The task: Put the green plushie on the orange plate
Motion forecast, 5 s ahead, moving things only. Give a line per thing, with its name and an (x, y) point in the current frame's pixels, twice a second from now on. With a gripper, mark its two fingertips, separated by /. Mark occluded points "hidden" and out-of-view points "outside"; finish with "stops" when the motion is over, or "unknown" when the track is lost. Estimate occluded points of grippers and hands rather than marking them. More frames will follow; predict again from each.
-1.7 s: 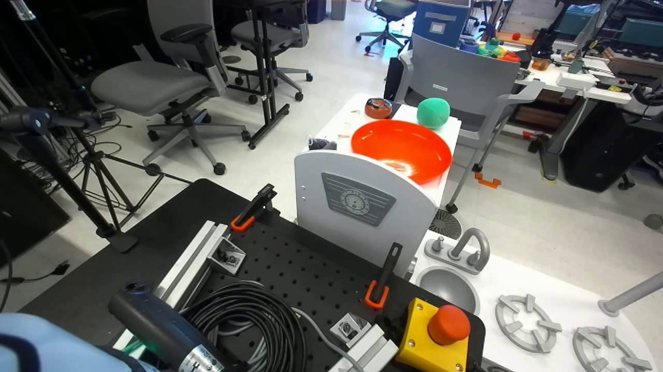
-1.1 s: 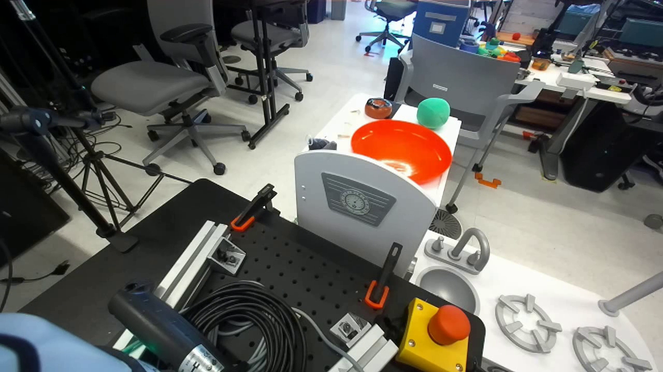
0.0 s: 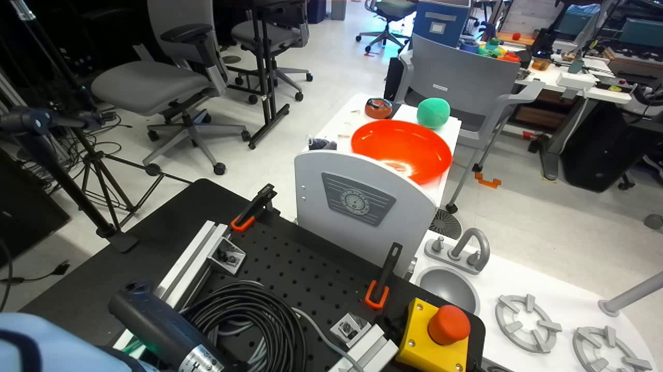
gripper: outside outside outside outside (509, 8)/(454, 5) (505, 18)/(452, 16) (504, 21)/(451, 20) (504, 22)/(451, 20) (504, 22)/(451, 20) (489, 34)/(438, 32) (483, 44)/(434, 43)

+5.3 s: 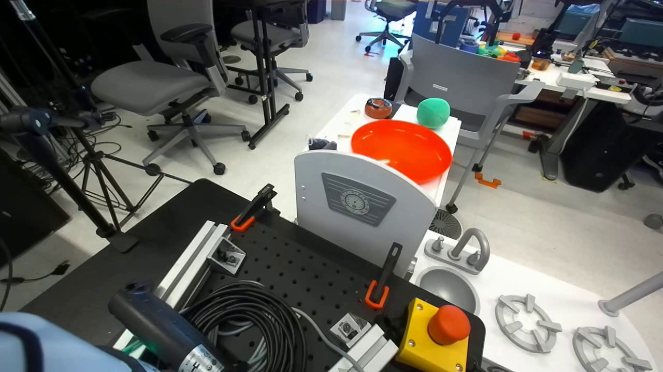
gripper: (488, 46)/(440, 45) (469, 58)/(422, 60) (464, 59)/(419, 62) (466, 61)/(422, 61) (460, 67)/(417, 63) (461, 76)/(418, 70) (457, 87)/(415, 80) (464, 93)/(422, 85) (464, 103)/(421, 93) stops

